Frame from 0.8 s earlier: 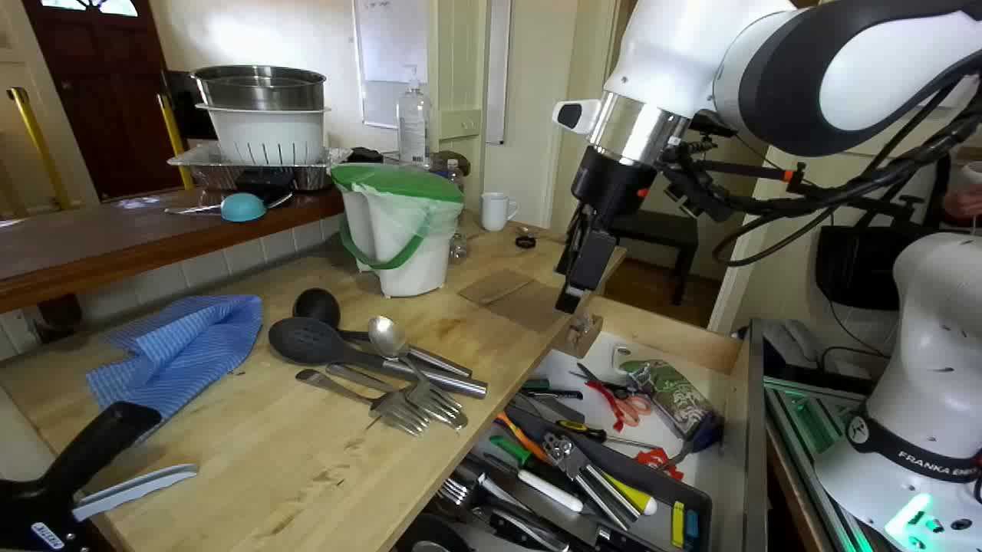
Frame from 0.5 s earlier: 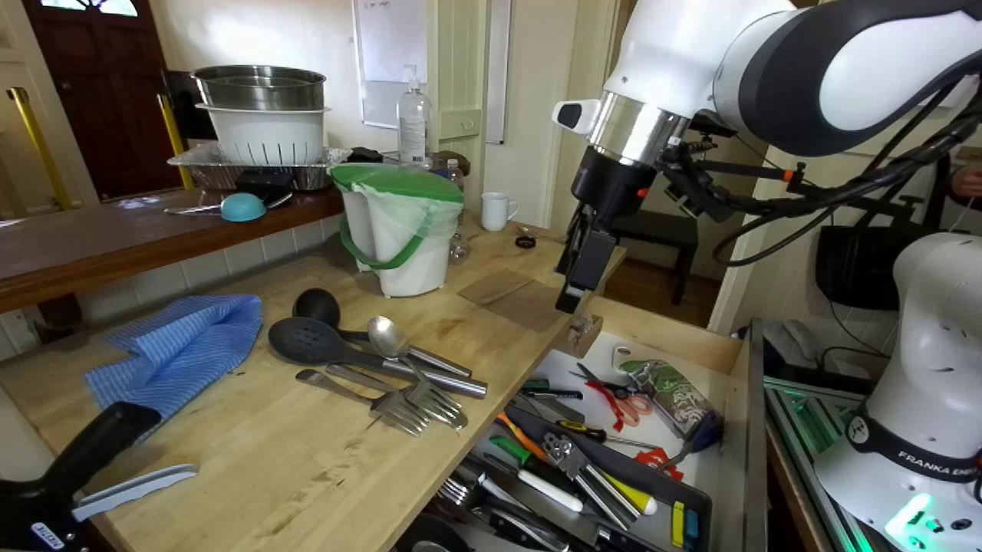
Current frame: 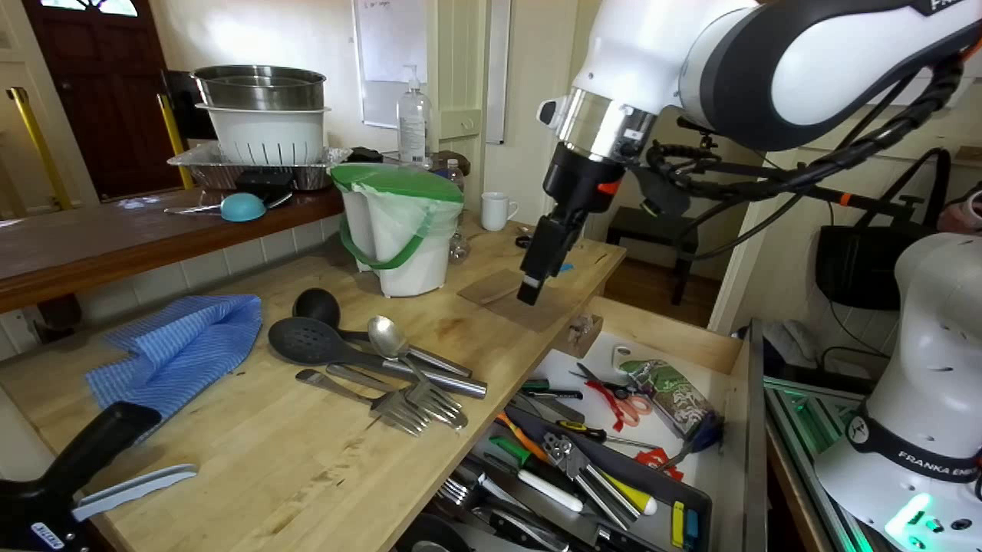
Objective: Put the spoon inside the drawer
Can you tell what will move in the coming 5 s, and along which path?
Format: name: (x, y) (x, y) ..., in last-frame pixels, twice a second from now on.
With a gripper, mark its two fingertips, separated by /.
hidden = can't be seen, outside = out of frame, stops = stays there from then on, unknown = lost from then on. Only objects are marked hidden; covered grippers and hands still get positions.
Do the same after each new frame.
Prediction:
silver metal spoon: (416, 370) (416, 370) (416, 370) (416, 370) (416, 370) (416, 370) (416, 370) (415, 370) (414, 369) (417, 347) (454, 344)
gripper: (548, 273)/(528, 299) (497, 289)/(463, 318) (478, 305)/(438, 335) (458, 324)/(422, 351) (457, 318)/(416, 346) (438, 335)/(395, 358) (425, 356)/(403, 369) (427, 351)/(403, 363) (410, 357)/(405, 360) (406, 345)/(402, 347) (438, 309)/(434, 311)

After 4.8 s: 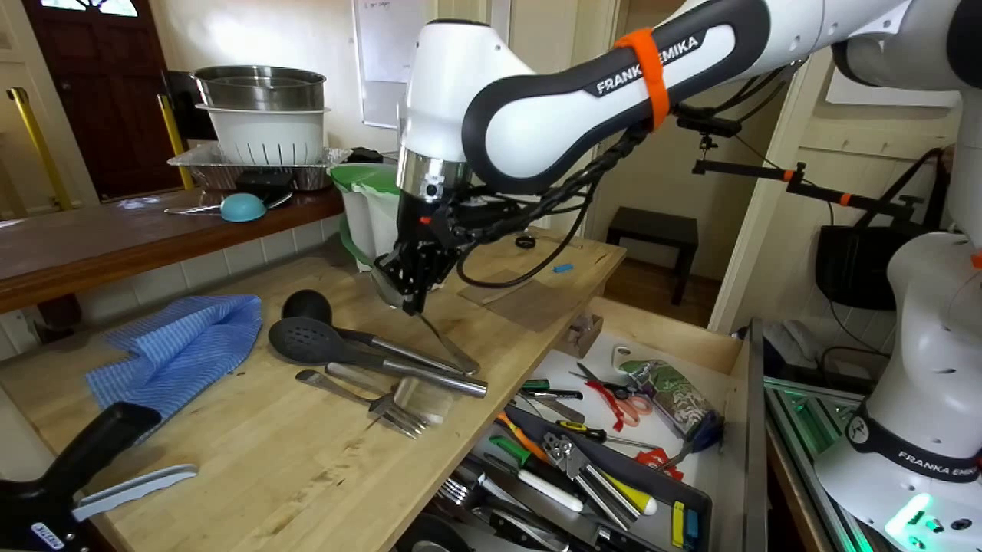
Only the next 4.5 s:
silver metal spoon: (424, 319) (500, 381) (573, 438) (622, 458) (606, 477) (558, 504) (531, 511) (525, 510) (520, 513) (514, 517)
gripper: (417, 308)/(412, 310) (474, 346)/(471, 349) (561, 433)/(560, 439) (620, 456)/(621, 461) (591, 469)/(591, 473) (544, 494)/(542, 499) (521, 502)/(517, 506) (518, 494)/(515, 498) (519, 498)/(510, 508) (544, 472)/(520, 508)

